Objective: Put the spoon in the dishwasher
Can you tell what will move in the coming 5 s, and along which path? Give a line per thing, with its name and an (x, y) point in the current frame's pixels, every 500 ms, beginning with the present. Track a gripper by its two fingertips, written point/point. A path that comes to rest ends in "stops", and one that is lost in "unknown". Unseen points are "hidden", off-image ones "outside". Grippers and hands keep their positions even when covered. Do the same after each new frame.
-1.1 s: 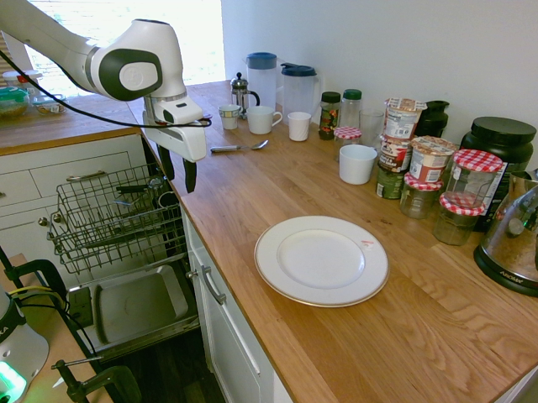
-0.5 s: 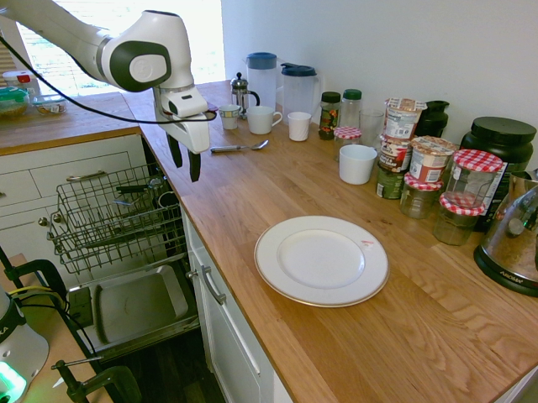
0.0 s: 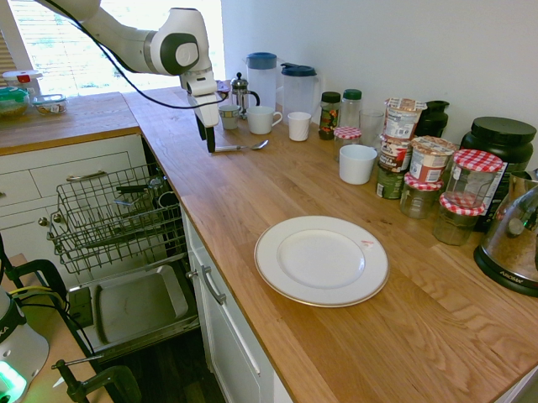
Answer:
metal spoon: (240, 148) (240, 148) (240, 148) (240, 148) (240, 148) (240, 148) (239, 145) (228, 130) (196, 129) (142, 138) (96, 154)
gripper: (213, 150)/(206, 139) (234, 141)/(231, 131) (243, 148)/(243, 139) (244, 152)/(244, 143) (244, 152)/(244, 143) (245, 150)/(245, 146) (246, 148)/(246, 147) (238, 129)/(238, 129) (205, 126)/(205, 126) (155, 135)/(155, 135) (106, 152)/(105, 152)

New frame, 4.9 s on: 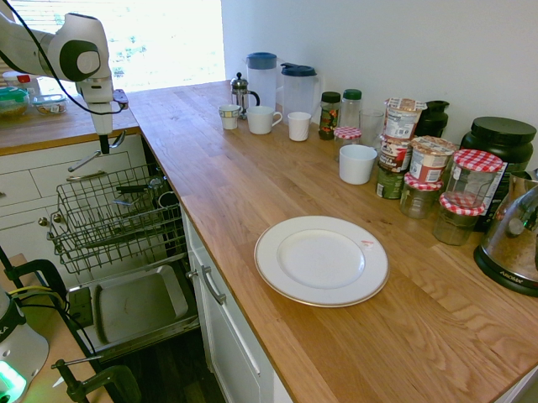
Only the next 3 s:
metal spoon: (97, 153) (89, 166) (79, 192) (89, 213) (108, 228) (111, 230) (111, 232)
gripper: (109, 151)/(109, 150) (95, 164)/(95, 163) (88, 191)/(88, 190) (94, 212)/(94, 212) (109, 228)/(109, 228) stops

